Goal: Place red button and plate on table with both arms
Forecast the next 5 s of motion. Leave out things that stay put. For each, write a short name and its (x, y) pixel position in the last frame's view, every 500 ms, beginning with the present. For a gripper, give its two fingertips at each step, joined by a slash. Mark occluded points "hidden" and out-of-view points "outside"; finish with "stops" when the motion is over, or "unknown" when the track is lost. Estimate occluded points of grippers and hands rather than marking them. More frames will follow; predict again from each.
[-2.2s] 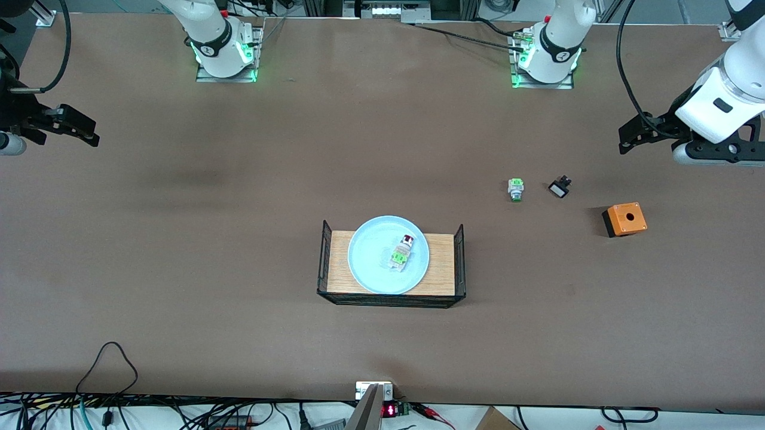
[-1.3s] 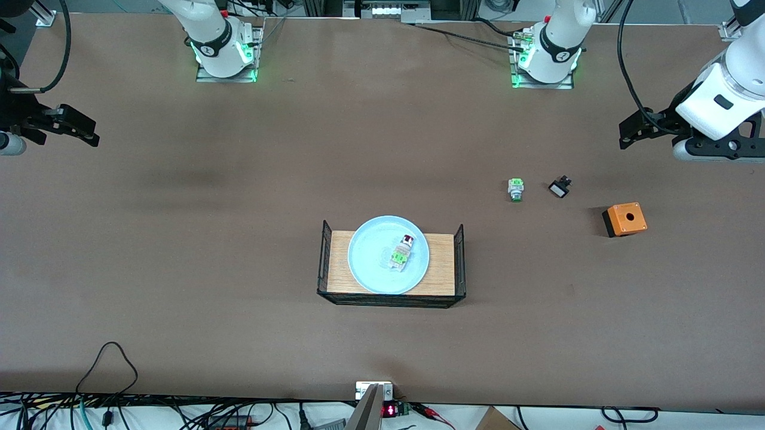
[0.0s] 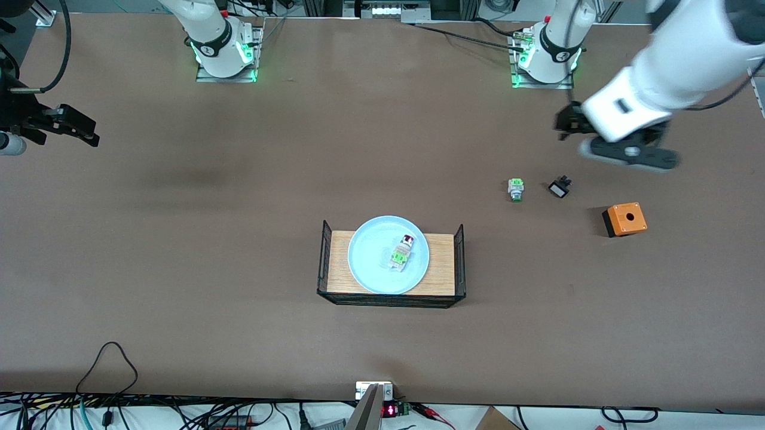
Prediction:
robot's left gripper: (560, 137)/(608, 147) (454, 172)/(497, 189) (401, 227)/(443, 239) (382, 238)/(421, 248) (383, 246)/(419, 256) (380, 249)/(414, 259) (384, 251)/(408, 258) (388, 253)/(404, 258) (410, 225)/(428, 230) (498, 201)/(519, 206) (566, 216)/(583, 226)

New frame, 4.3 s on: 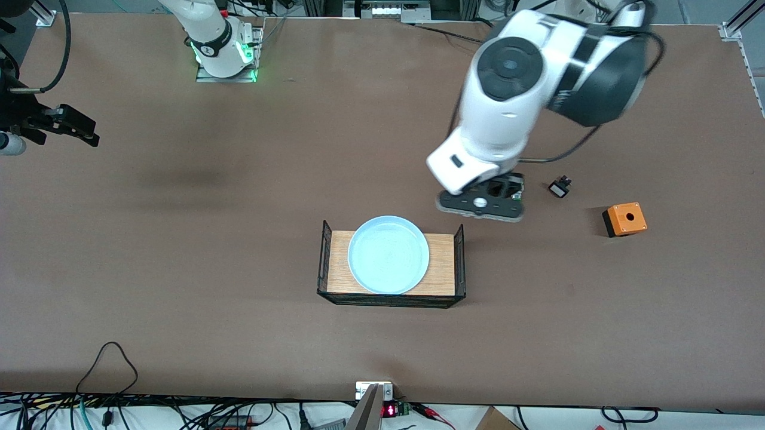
robot's left gripper: (465, 197)/(485, 201) (553, 215)/(572, 224) (563, 230)/(579, 238) (555, 245)/(569, 253) (542, 241)/(555, 248) (537, 237)/(559, 249) (537, 235)/(567, 250) (557, 212)/(591, 228) (586, 169)/(627, 181) (612, 149)/(658, 157) (650, 162)/(698, 165)
robot's right gripper: (46, 140)/(95, 142) (46, 140)/(94, 142) (55, 144)/(103, 145) (79, 152)/(125, 151) (138, 146)/(182, 151) (227, 126)/(263, 141) (296, 142)/(327, 162) (341, 174)/(365, 197) (355, 200)/(375, 224) (350, 210)/(368, 235) (358, 207)/(377, 231)

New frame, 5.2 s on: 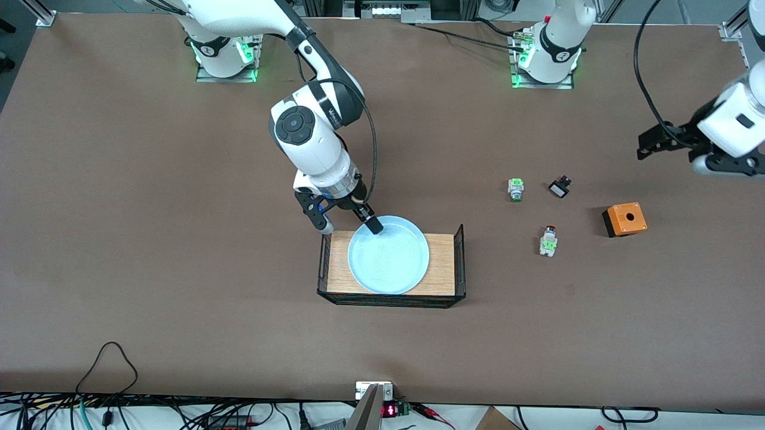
light blue plate: (388, 254) (390, 253) (392, 251) (394, 248) (398, 241) (365, 225) (324, 205) (249, 211) (215, 203) (212, 197) (210, 190)
robot's left gripper: (640, 156)/(688, 158) (639, 145)/(687, 148) (642, 125)/(693, 129) (636, 139)/(687, 143) (635, 153)/(687, 157) stops
robot's right gripper: (360, 208)/(377, 231) (366, 216)/(374, 227) (373, 222)/(373, 223) (374, 222)/(375, 222) (379, 212)/(379, 213) (354, 196)/(355, 197) (289, 184)/(289, 184) (210, 197)/(211, 197) (173, 195)/(174, 195) (172, 192)/(173, 192) (169, 190)/(170, 190)

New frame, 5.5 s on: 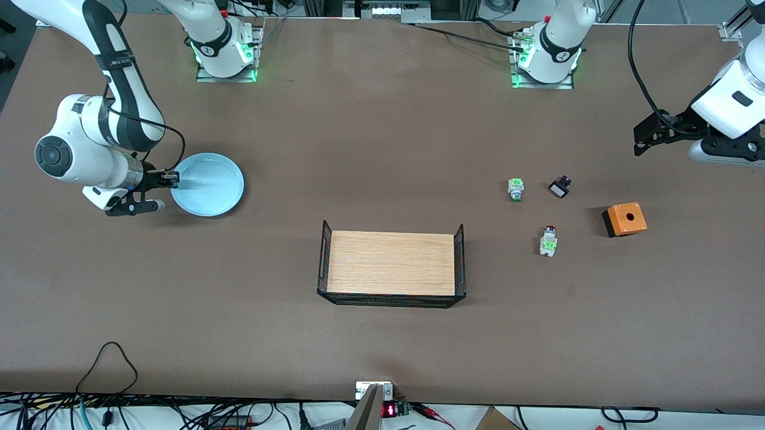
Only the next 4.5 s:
robot's right gripper: (173, 185)/(173, 185) (179, 182)/(180, 182) (172, 183)/(182, 182) (143, 183)/(175, 180) (114, 189)/(151, 187) (106, 178)/(147, 180) (42, 161)/(90, 166) (27, 160)/(76, 164) (33, 143)/(81, 146) (35, 141)/(83, 144)

